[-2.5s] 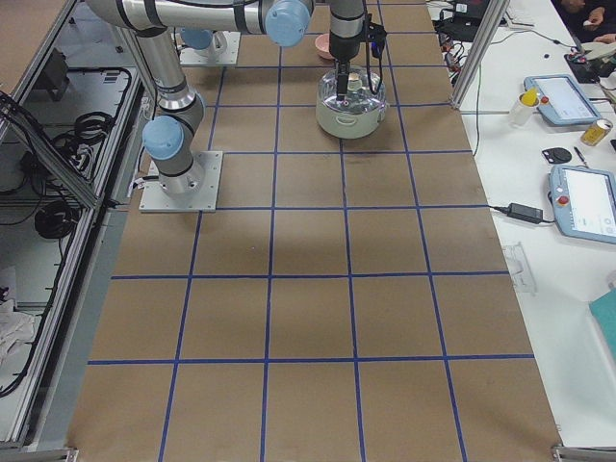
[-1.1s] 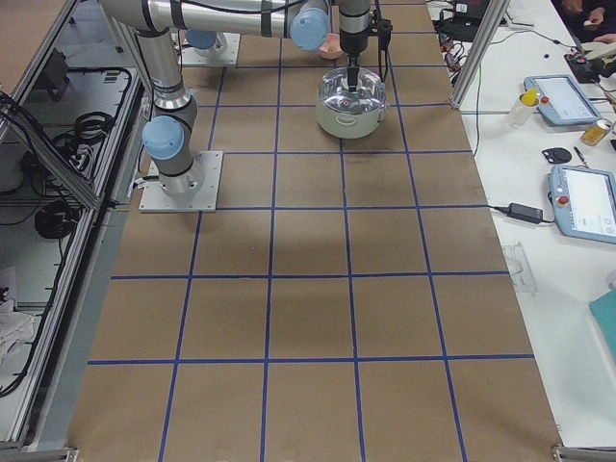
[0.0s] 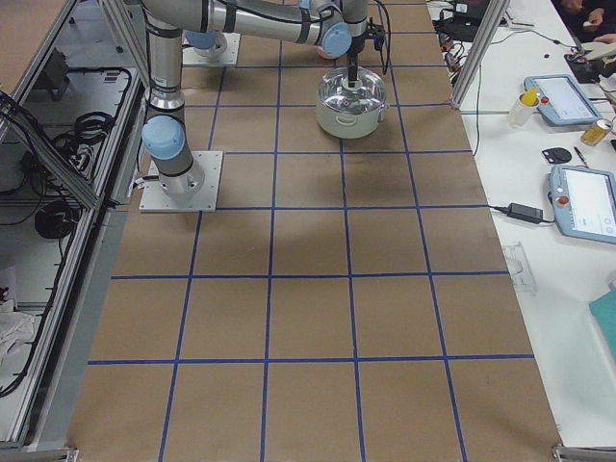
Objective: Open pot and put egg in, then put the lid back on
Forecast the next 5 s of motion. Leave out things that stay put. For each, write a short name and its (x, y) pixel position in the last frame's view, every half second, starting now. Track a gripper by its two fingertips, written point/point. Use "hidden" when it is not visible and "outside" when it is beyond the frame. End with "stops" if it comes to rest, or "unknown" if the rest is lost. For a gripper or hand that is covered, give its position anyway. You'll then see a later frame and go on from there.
glass pot lid with knob: (351, 90) (351, 90) (351, 90) (351, 90) (351, 90) (349, 85) (344, 75) (339, 79) (334, 87) (331, 93) (331, 93)
robot's left gripper: (338, 23)/(339, 36) (331, 28)/(332, 41) (329, 32)/(330, 44) (329, 34)/(329, 46) (329, 35)/(329, 47) (337, 35)/(338, 47) (336, 38)/(336, 49) (334, 39)/(335, 50) (335, 41)/(335, 52) stops
robot's right gripper: (351, 70)/(351, 87) (352, 74)/(353, 90) (354, 75)/(353, 90) (355, 76)/(354, 90) (355, 76)/(355, 89) (355, 77)/(354, 86) (349, 61)/(348, 70) (344, 69)/(344, 79) (338, 77)/(338, 87) (334, 77)/(334, 87) (333, 78)/(333, 88)

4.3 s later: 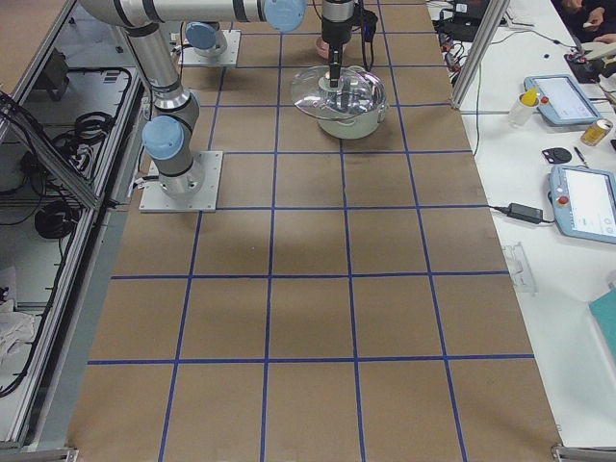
glass pot lid with knob: (331, 92) (331, 93) (331, 94) (331, 94) (330, 95) (327, 96) (325, 97) (325, 98) (325, 99) (325, 103) (324, 107)
robot's left gripper: (335, 42)/(335, 53) (335, 44)/(335, 54) (336, 46)/(335, 56) (336, 49)/(335, 56) (335, 49)/(335, 57) (337, 47)/(336, 55) (340, 37)/(340, 45) (345, 26)/(346, 34) (350, 37)/(352, 45) (351, 71)/(352, 79) (347, 78)/(350, 87)
robot's right gripper: (335, 76)/(334, 87) (333, 78)/(333, 88) (333, 78)/(333, 88) (333, 78)/(333, 89) (332, 78)/(333, 89) (329, 80)/(330, 90) (327, 81)/(329, 91) (328, 82)/(329, 92) (328, 82)/(330, 92) (328, 82)/(330, 92) (328, 88)/(331, 98)

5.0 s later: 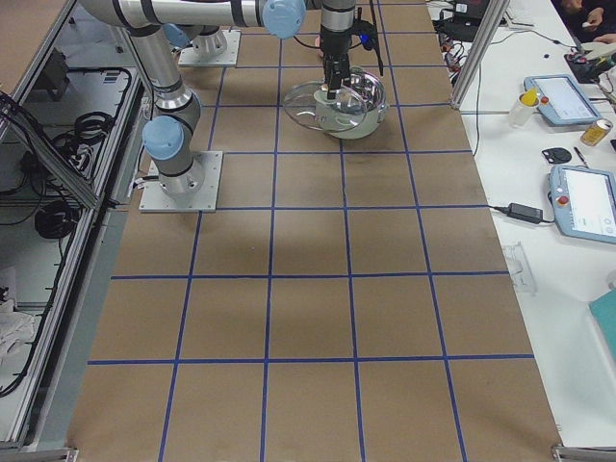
glass pot lid with knob: (324, 107) (330, 99) (337, 92) (343, 84) (345, 83) (348, 82) (350, 82) (350, 84) stops
robot's left gripper: (347, 78)/(350, 87) (337, 31)/(339, 43) outside/(336, 7) outside outside outside outside outside outside outside outside
robot's right gripper: (328, 89)/(331, 98) (328, 95)/(331, 105) (337, 86)/(339, 96) (344, 68)/(348, 77) (348, 65)/(352, 73) (351, 67)/(356, 76) (351, 70)/(356, 79) (348, 75)/(353, 84) stops

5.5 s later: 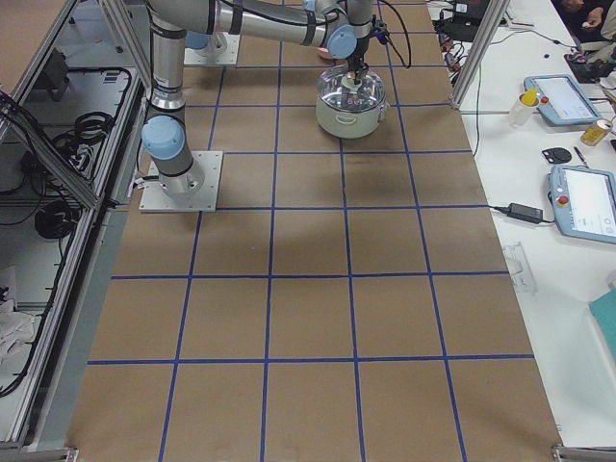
robot's right gripper: (352, 76)/(357, 85) (353, 74)/(358, 83) (354, 74)/(359, 83) (353, 76)/(358, 85) (352, 77)/(358, 85) (351, 78)/(357, 87) (350, 78)/(356, 87) (348, 68)/(358, 84) (342, 70)/(349, 88) (333, 79)/(338, 97) (334, 77)/(338, 95)

